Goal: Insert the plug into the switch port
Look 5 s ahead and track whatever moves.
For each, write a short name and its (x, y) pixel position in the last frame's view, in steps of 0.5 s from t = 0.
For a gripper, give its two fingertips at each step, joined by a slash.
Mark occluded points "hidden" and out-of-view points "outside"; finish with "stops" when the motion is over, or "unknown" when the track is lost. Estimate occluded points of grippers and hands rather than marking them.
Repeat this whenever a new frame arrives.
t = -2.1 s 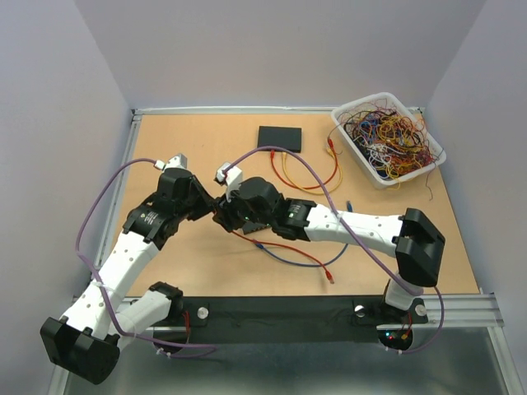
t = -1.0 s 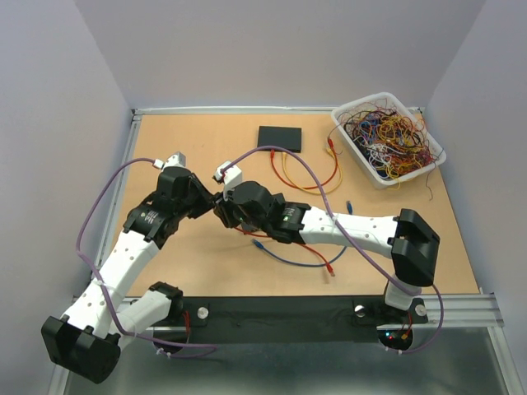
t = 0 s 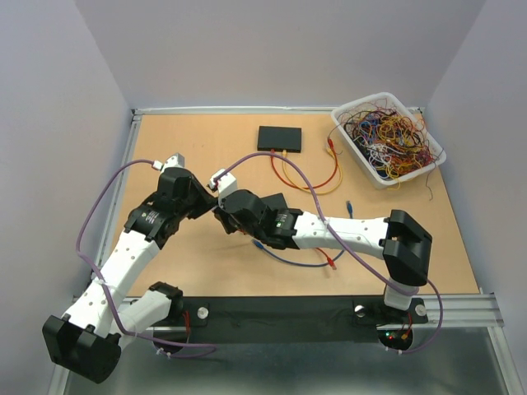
red ethernet cable: (282, 239) (289, 239) (321, 250) (341, 263) (350, 264) (346, 261) stops
left gripper: (220, 202)/(217, 206) (221, 194)/(222, 203) (224, 185)/(227, 196) (236, 175)/(240, 186) (246, 176)/(250, 187) (246, 192)/(249, 200) (244, 198)/(246, 208) (247, 183)/(250, 193) (257, 190)/(260, 198) (265, 196)/(264, 204) (267, 198)/(264, 206)
right gripper: (217, 208)/(216, 214) (225, 208)/(224, 214) (265, 218)/(262, 224) (289, 232)/(286, 237) (291, 238)/(288, 243) (288, 239)/(285, 244) (288, 236)/(285, 241) (287, 234)/(284, 239) stops

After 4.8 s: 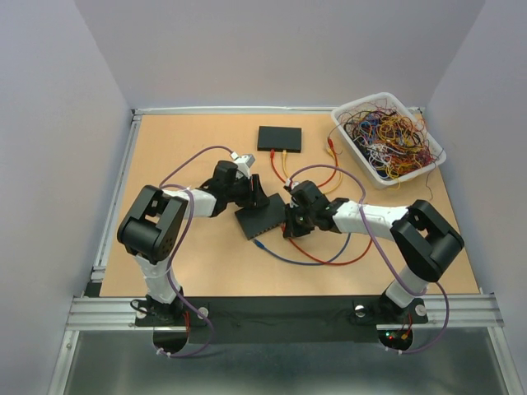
black network switch: (263, 216) (263, 216) (263, 216) (263, 216) (266, 217) (272, 219) (278, 218) (284, 215) (285, 215) (279, 216) (263, 211)
red ethernet cable: (345, 258) (345, 256) (346, 253) (346, 251) (346, 247) (348, 237) (350, 227) (355, 218) (357, 215) (354, 215) (343, 214)
left gripper: (267, 198)/(264, 206) (268, 198)/(265, 206) (269, 199)/(265, 207) (270, 200)/(266, 208) (272, 202)/(267, 211) (277, 204)/(271, 215) (280, 204)/(273, 215) (283, 203)/(276, 214) (284, 203)/(277, 214) (281, 205)/(275, 215) (268, 198)/(262, 208)
right gripper: (288, 231)/(284, 236) (289, 230)/(285, 235) (289, 229)/(286, 234) (290, 228)/(287, 233) (294, 227)/(291, 232) (304, 225)/(300, 230) (311, 223)/(308, 228) (307, 215)/(305, 220) (306, 212)/(303, 217) (302, 212)/(300, 217) (287, 209)/(285, 214)

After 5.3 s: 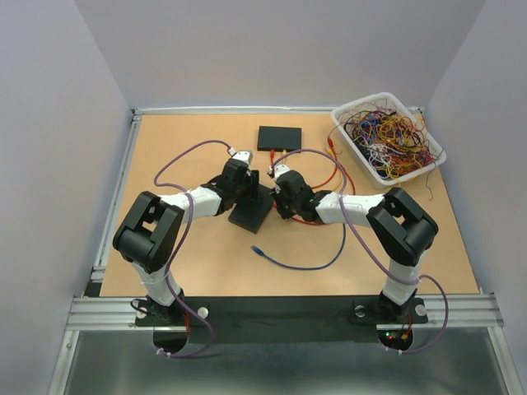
blue ethernet cable: (316, 262) (316, 262) (316, 262) (316, 262) (316, 262) (316, 262) (316, 262) (318, 262) (329, 261) (341, 260) (342, 260)
left gripper: (259, 193)/(253, 202) (251, 195)/(243, 203) (231, 186)/(231, 201) (211, 173)/(226, 202) (208, 186)/(226, 212) (207, 191)/(226, 216) (207, 191)/(226, 216) (208, 191)/(227, 217) (210, 191)/(228, 218) (211, 189)/(229, 216) (212, 186)/(228, 212)
right gripper: (278, 207)/(275, 211) (271, 202)/(272, 215) (278, 212)/(279, 227) (278, 231)/(276, 243) (266, 238)/(268, 254) (260, 243)/(263, 257) (258, 245)/(262, 257) (260, 247)/(261, 254) (274, 245)/(272, 250) (291, 242)/(287, 247) (292, 242)/(289, 246)

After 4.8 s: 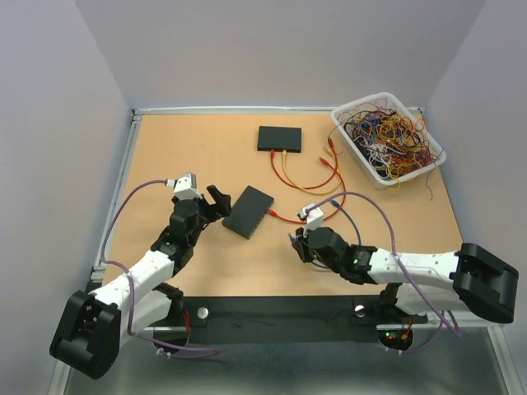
blue ethernet cable: (345, 260) (338, 260) (335, 260) (331, 257) (327, 253) stops
left gripper: (211, 187)/(228, 213) (213, 185)/(229, 211) (216, 187)/(233, 212) (222, 188)/(239, 213) (228, 191)/(245, 216) (229, 194)/(247, 218) (230, 192)/(246, 218) (230, 188)/(245, 214) (230, 184)/(243, 211) (235, 186)/(247, 213) (237, 186)/(249, 213)
right gripper: (297, 241)/(294, 245) (286, 243)/(282, 247) (283, 241)/(280, 245) (276, 237)/(273, 241) (268, 229)/(264, 233) (266, 225)/(262, 230) stops

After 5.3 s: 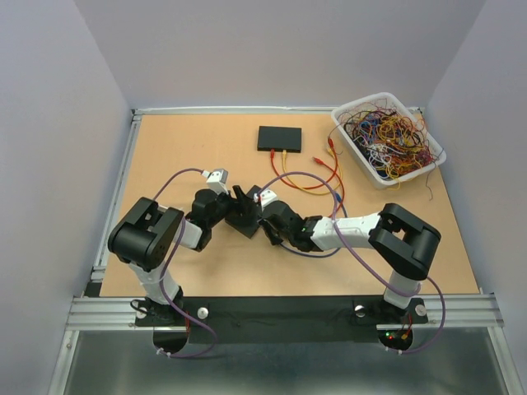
black network switch: (249, 211) (250, 211) (250, 211) (250, 211) (251, 210) (251, 210) (251, 210) (251, 209) (248, 203) (242, 196) (241, 194)
red ethernet cable: (326, 211) (326, 211) (326, 211) (326, 211) (326, 211) (327, 211) (327, 211) (327, 211) (328, 202) (316, 188) (310, 186)
blue ethernet cable: (327, 250) (327, 250) (327, 250) (327, 249) (327, 249) (326, 249) (326, 248) (324, 246) (321, 241) (316, 229) (313, 224)
left gripper: (237, 187)/(249, 213) (237, 187)/(249, 213) (237, 186)/(249, 212) (238, 186)/(249, 212) (238, 186)/(250, 212) (239, 185)/(250, 211) (239, 185)/(250, 211) (236, 184)/(248, 210) (232, 182)/(242, 206) (228, 177)/(237, 200) (228, 176)/(237, 198)
right gripper: (264, 224)/(261, 228) (263, 223)/(260, 227) (263, 222)/(260, 226) (263, 221)/(259, 225) (263, 221)/(259, 225) (263, 221)/(259, 225) (262, 221)/(259, 225) (259, 220)/(256, 224) (252, 214)/(248, 218) (247, 206)/(244, 210) (247, 204)/(244, 208)

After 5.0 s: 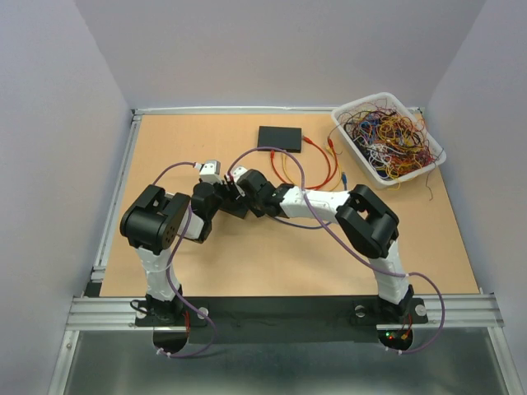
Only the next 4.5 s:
black network switch: (241, 194) (245, 197) (235, 203) (232, 204) (231, 203) (231, 201) (229, 195) (224, 166) (237, 135) (238, 133)
red ethernet cable: (310, 186) (315, 191) (304, 229) (305, 229) (306, 229) (304, 227) (302, 222) (292, 211) (300, 181) (298, 178)
blue ethernet cable: (313, 224) (316, 226) (301, 252) (301, 252) (301, 252) (298, 250) (290, 247) (279, 228) (282, 202) (282, 201)
left gripper: (228, 176)/(237, 198) (235, 174)/(244, 200) (245, 159)/(250, 181) (222, 150)/(232, 176) (195, 144)/(212, 176) (178, 161)/(199, 193) (167, 174)/(192, 203) stops
right gripper: (247, 204)/(244, 208) (253, 207)/(249, 211) (238, 211)/(233, 213) (240, 198)/(235, 209) (247, 201)/(244, 219) (242, 220)/(238, 226) (235, 220)/(230, 222) (225, 193)/(219, 195) (236, 161)/(229, 162) (236, 169)/(221, 170)

